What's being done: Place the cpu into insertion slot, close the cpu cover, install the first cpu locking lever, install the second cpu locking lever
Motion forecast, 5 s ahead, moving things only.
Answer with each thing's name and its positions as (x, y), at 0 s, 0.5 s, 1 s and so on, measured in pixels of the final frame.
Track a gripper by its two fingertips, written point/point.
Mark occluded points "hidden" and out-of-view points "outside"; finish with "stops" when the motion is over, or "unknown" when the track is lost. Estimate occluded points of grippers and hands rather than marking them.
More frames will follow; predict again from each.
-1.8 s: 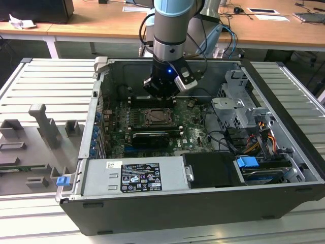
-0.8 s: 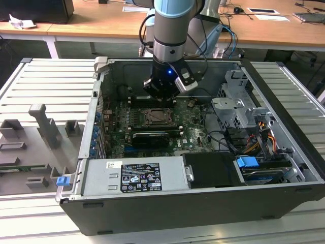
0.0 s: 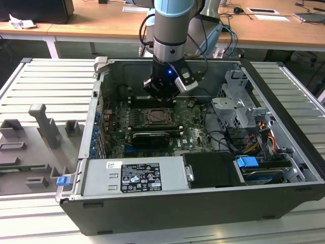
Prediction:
gripper: (163, 108)/(163, 108) (163, 106)/(163, 106) (163, 103)/(163, 103) (163, 101)/(163, 101) (164, 98)/(164, 98) (164, 95)/(164, 95) (165, 90)/(164, 90) (165, 89)/(165, 89) (165, 93)/(165, 93) (164, 95)/(164, 95) (164, 101)/(163, 101)

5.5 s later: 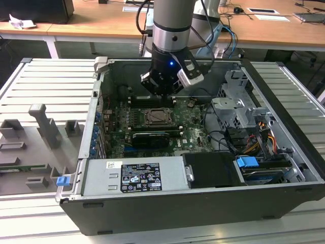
gripper: (163, 105)/(163, 105) (163, 109)/(162, 109) (162, 111)/(162, 111) (163, 113)/(162, 113) (162, 116)/(162, 116) (161, 117)/(160, 117) (159, 118)/(159, 118) (159, 118)/(159, 118) (159, 120)/(159, 120) (156, 121)/(156, 121) (154, 122)/(154, 122)

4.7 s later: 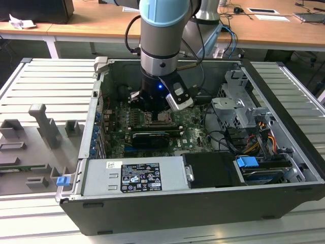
gripper: (155, 120)/(155, 120) (154, 123)/(153, 123) (153, 125)/(152, 125) (152, 125)/(151, 125) (151, 126)/(151, 126) (151, 126)/(150, 126) (150, 127)/(150, 127) stops

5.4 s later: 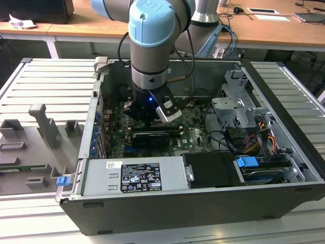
gripper: (148, 128)/(147, 128) (146, 128)/(146, 128) (146, 128)/(146, 128) (145, 128)/(145, 128) (144, 127)/(144, 127) (144, 127)/(144, 127) (144, 127)/(144, 127) (144, 124)/(144, 124) (144, 122)/(144, 122) (144, 121)/(144, 121) (144, 119)/(144, 119)

